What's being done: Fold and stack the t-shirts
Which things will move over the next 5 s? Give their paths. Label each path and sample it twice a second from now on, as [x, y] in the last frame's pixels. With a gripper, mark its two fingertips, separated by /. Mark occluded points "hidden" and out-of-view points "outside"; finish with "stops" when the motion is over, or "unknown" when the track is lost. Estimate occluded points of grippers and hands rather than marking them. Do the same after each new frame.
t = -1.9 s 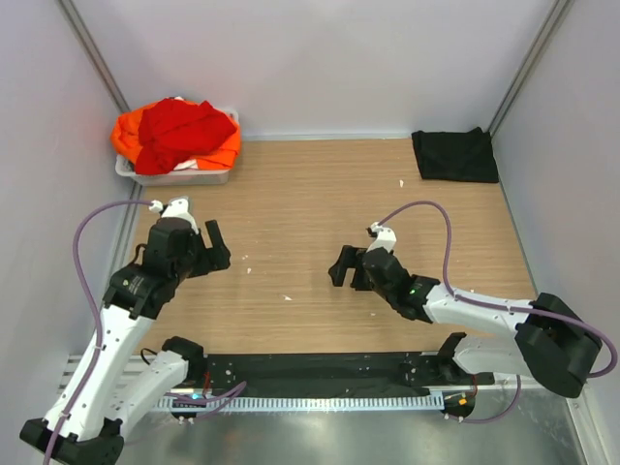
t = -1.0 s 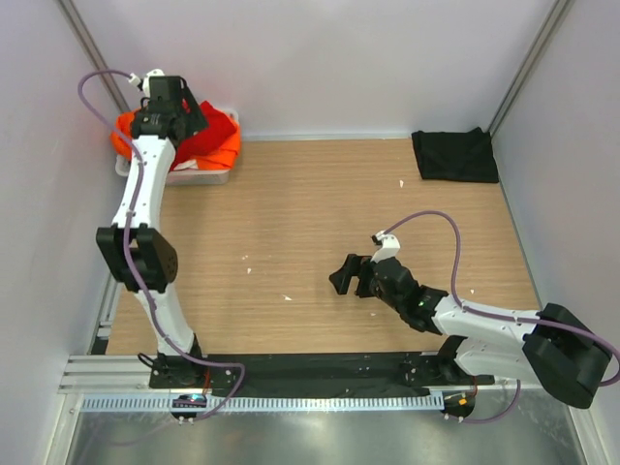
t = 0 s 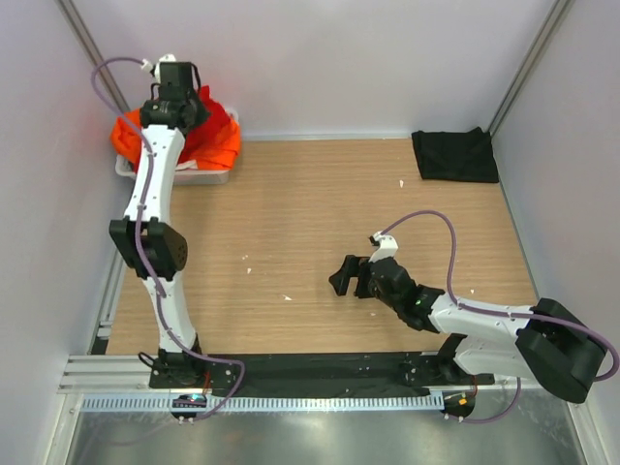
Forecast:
red t-shirt: [187, 125] [230, 208] [257, 260] [257, 260] [257, 259] [260, 255] [260, 255] [260, 255] [260, 255] [260, 254] [295, 226]
robot's left gripper: [200, 117]/[200, 117] [209, 149]/[247, 142] [203, 242]/[242, 238] [184, 263]/[222, 258] [181, 263]/[219, 257] [181, 263]/[219, 257] stops
robot's right gripper: [331, 278]/[358, 276] [366, 248]/[394, 253] [340, 252]/[373, 253] [277, 248]/[306, 242] [265, 255]/[290, 243] [274, 250]/[298, 238] [278, 236]/[301, 225] [279, 244]/[301, 235] [289, 241]/[291, 240] [290, 234]/[290, 234] [363, 205]/[363, 205]

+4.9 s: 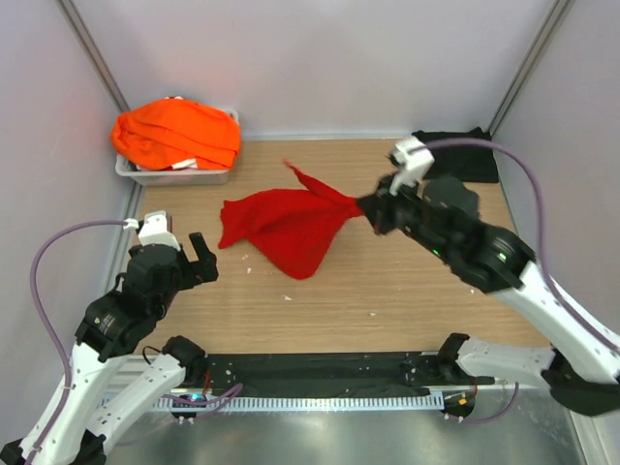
red t-shirt: [291, 223] [334, 249] [336, 249] [336, 249] [336, 249] [336, 249] [336, 249] [336, 248] [336, 248] [331, 248] [326, 249]
robot's left gripper: [177, 262]/[215, 255] [197, 253]/[233, 246] [185, 255]/[223, 249] [186, 256]/[225, 251] [187, 255]/[225, 251] [187, 255]/[225, 251] [188, 256]/[226, 252] [218, 254]/[253, 248] [229, 233]/[252, 221] [243, 222]/[246, 220] [230, 207]/[232, 206]
robot's right gripper: [355, 198]/[355, 198] [376, 266]/[411, 262] [334, 255]/[354, 250] [331, 249]/[345, 245] [334, 249]/[344, 246] [341, 255]/[348, 253] [348, 247]/[348, 247] [375, 219]/[375, 219] [403, 243]/[403, 243] stops

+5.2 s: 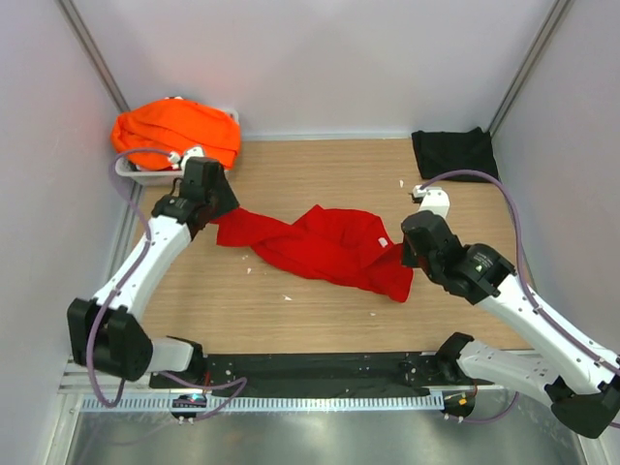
red t-shirt: [325, 249] [329, 251] [330, 251] [330, 251] [330, 251] [330, 251] [330, 251] [327, 247] [308, 228] [319, 255] [325, 274]
robot's left gripper: [219, 208]/[232, 201] [211, 248]/[232, 238] [219, 246]/[234, 238] [222, 240]/[231, 236] [226, 235]/[228, 234] [217, 234]/[228, 228] [223, 231]/[223, 231] [216, 210]/[216, 210] [174, 175]/[174, 175] [108, 208]/[108, 208] [203, 154]/[205, 154]
robot's right gripper: [406, 245]/[406, 245] [426, 247]/[426, 247] [423, 250]/[423, 250] [421, 249]/[421, 249] [421, 249]/[421, 249] [421, 249]/[421, 249] [421, 249]/[421, 249] [425, 229]/[425, 229] [492, 197]/[492, 197] outside [411, 108]/[411, 108]

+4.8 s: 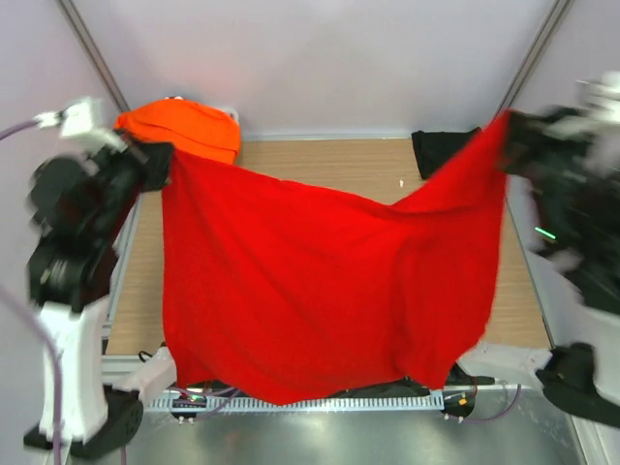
red t-shirt: [328, 276] [317, 271] [315, 265] stops
robot's left gripper: [173, 141]/[173, 141] [197, 209]/[225, 198] [195, 223]/[224, 211] [193, 255]/[224, 244] stops
robot's right gripper: [501, 109]/[501, 109] [371, 172]/[399, 167] [355, 148]/[380, 150] [360, 174]/[373, 177] [365, 177]/[379, 180] [368, 177]/[376, 178] [369, 178]/[369, 178] [350, 168]/[361, 170] [351, 168]/[361, 170] [349, 167]/[360, 169] [350, 167]/[355, 168]

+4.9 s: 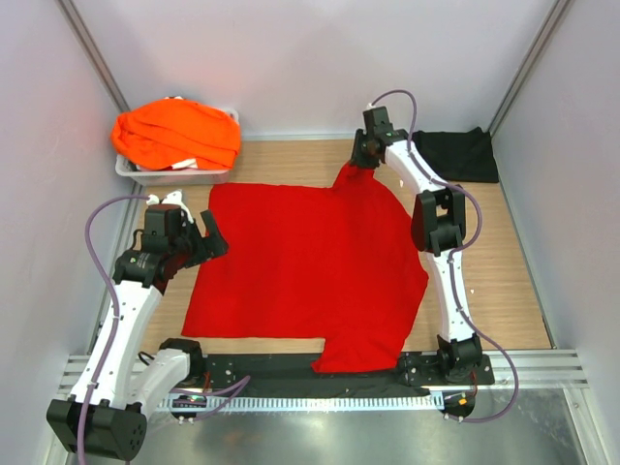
red t-shirt: [315, 264] [315, 264] [315, 263] [315, 262] [315, 262] [315, 262] [316, 254] [318, 241] [319, 235] stops
robot's left gripper: [196, 255]/[226, 244] [196, 255]/[227, 244] [197, 255]/[227, 244] [197, 255]/[228, 245] [197, 256]/[227, 245] [207, 256]/[235, 243] [216, 244]/[241, 232] [219, 227]/[243, 215] [221, 203]/[250, 189] [282, 282]/[310, 288] [350, 330]/[369, 354]
robot's right gripper: [349, 165]/[357, 167] [340, 169]/[340, 169] [318, 154]/[318, 154] [313, 137]/[330, 147] [360, 130]/[386, 139] [368, 212]/[396, 212] [362, 197]/[389, 196] [364, 174]/[390, 175] [368, 163]/[397, 165] [396, 239]/[428, 248] [401, 248]/[431, 260]

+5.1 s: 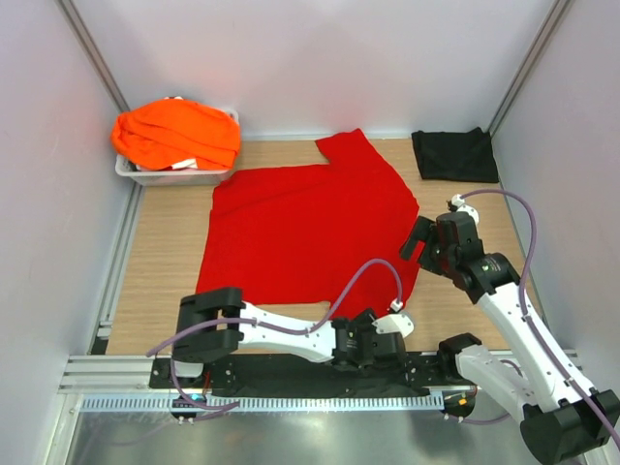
robot's left gripper: [354, 332]/[370, 354] [356, 325]/[364, 338] [370, 324]/[370, 324] [334, 271]/[348, 280] [355, 326]/[367, 339] [337, 322]/[350, 333] [295, 309]/[311, 321] [262, 294]/[286, 308] stops
robot's right gripper: [401, 250]/[432, 262] [401, 251]/[431, 263] [401, 251]/[431, 264] [396, 253]/[426, 265] [387, 286]/[407, 293] [377, 324]/[387, 326] [367, 299]/[367, 299] [338, 274]/[363, 274] [362, 275]/[387, 278] [363, 302]/[383, 301] [363, 301]/[375, 300]

